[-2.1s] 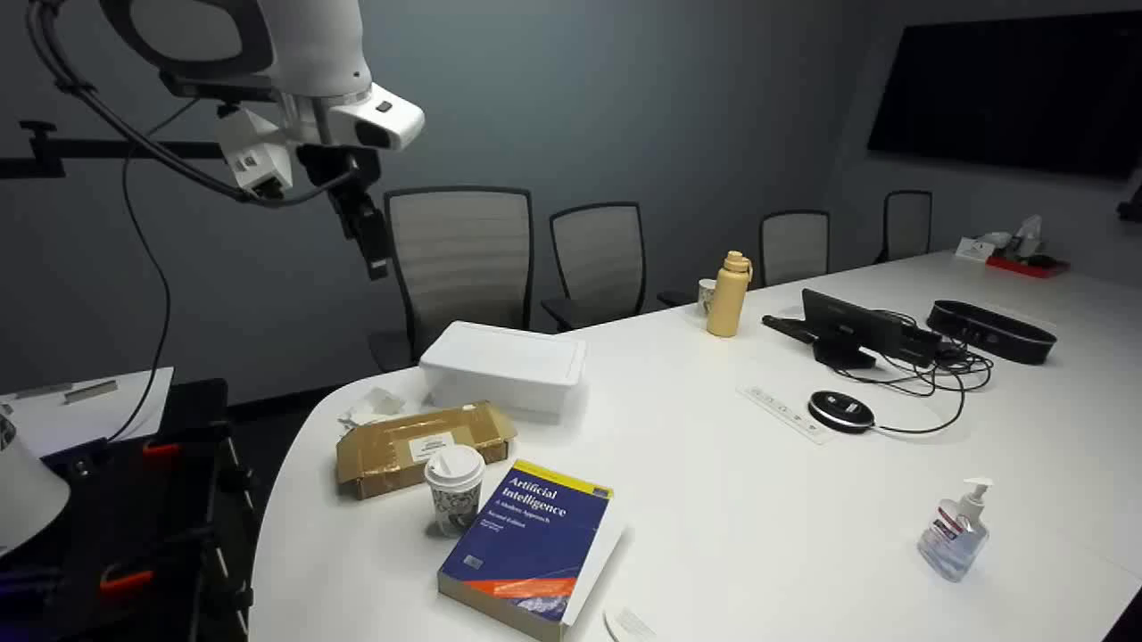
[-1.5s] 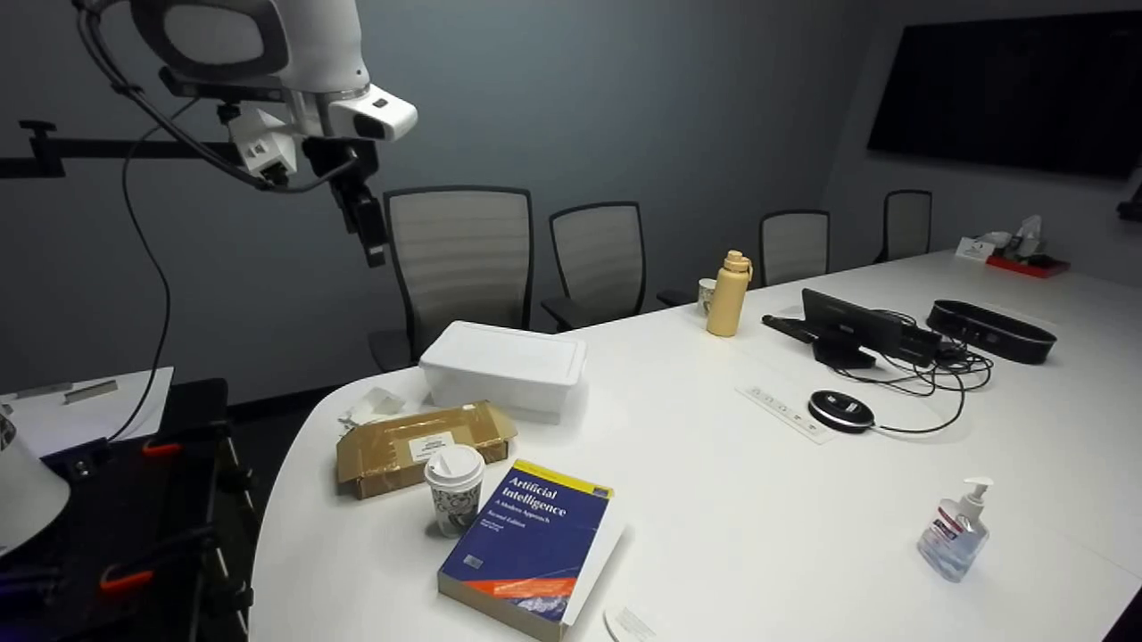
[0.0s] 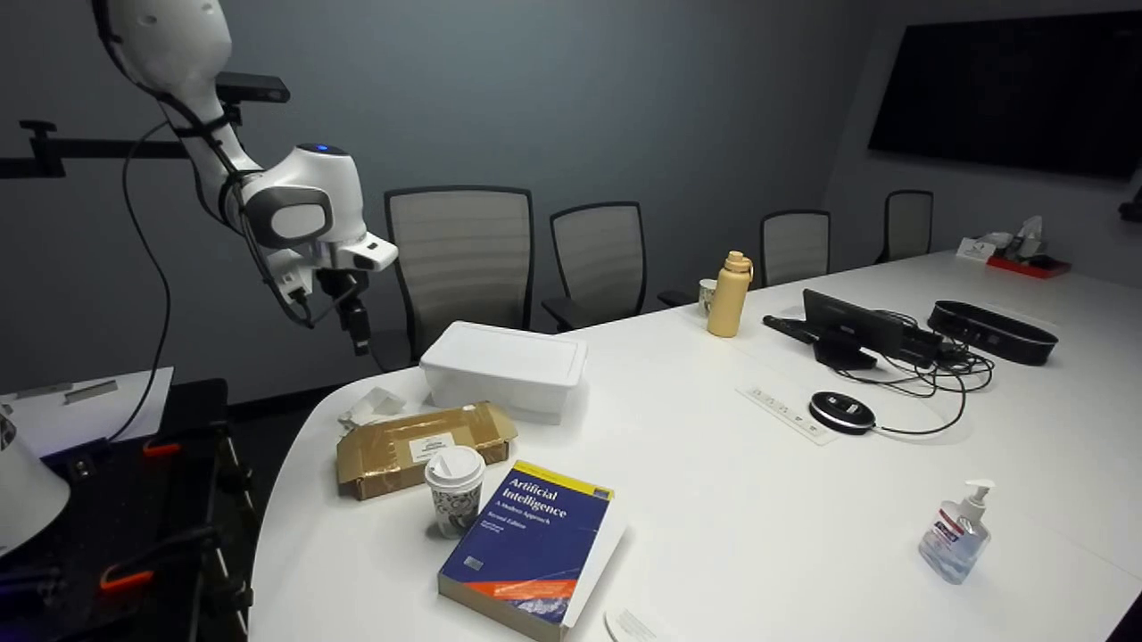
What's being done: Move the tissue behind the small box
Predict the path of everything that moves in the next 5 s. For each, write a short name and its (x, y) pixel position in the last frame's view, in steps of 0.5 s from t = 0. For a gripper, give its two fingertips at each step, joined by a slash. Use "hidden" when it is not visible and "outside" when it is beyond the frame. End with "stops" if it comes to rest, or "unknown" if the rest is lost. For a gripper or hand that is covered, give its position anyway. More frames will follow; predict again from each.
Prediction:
white tissue: (373, 408) (373, 408) (373, 408) (373, 408) (373, 408) (373, 410) (374, 410) (375, 409) (382, 400) (402, 369) (418, 342)
white container lid: (505, 353) (505, 353) (505, 353) (505, 353) (505, 353) (505, 353) (505, 353) (505, 353) (508, 352) (518, 348) (527, 344)
gripper: (364, 353)/(350, 329) (356, 361)/(342, 338) (362, 381)/(350, 357) (362, 395)/(352, 371) (375, 400)/(365, 377) (384, 406)/(374, 384) (387, 406)/(382, 395) (391, 400)/(391, 400) (397, 397)/(397, 397) (416, 364)/(416, 364) (438, 332)/(438, 332)

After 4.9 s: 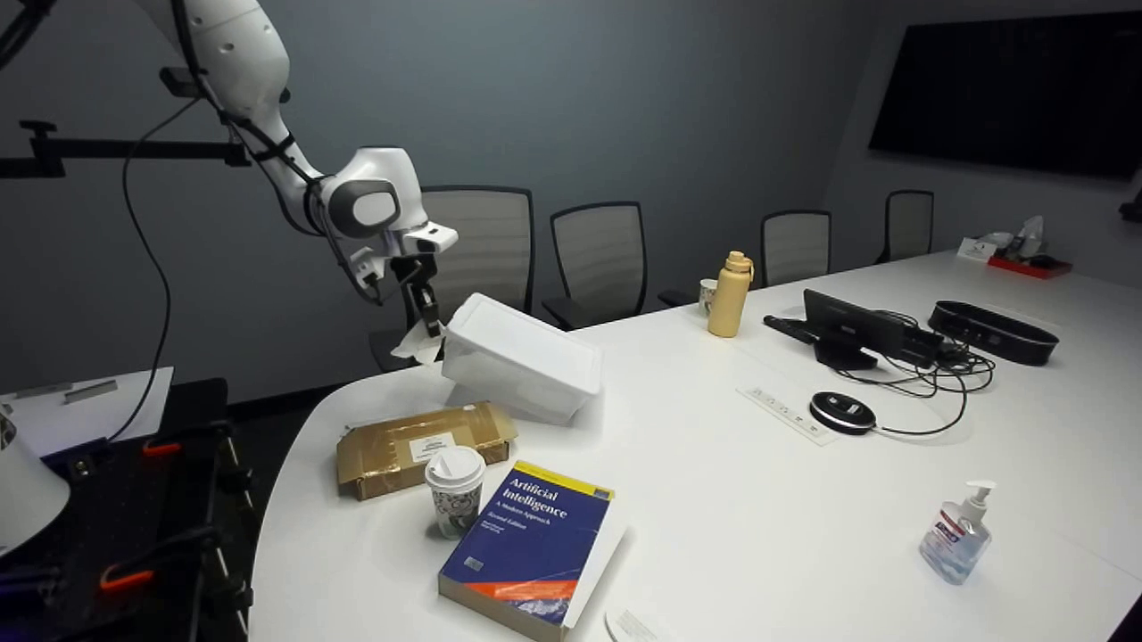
white tissue: (419, 342) (412, 337) (405, 332) (438, 349) (479, 365) (497, 371) (514, 372) (535, 381) (549, 401) (546, 420) (543, 440)
gripper: (436, 334)/(436, 334) (425, 322)/(425, 322) (421, 324)/(421, 324) (457, 341)/(456, 341) (492, 354)/(492, 354) (511, 361)/(511, 361) (526, 359)/(526, 358) (551, 367)/(551, 366) (566, 381)/(564, 374) (559, 378)/(552, 359) (534, 324)/(526, 308)

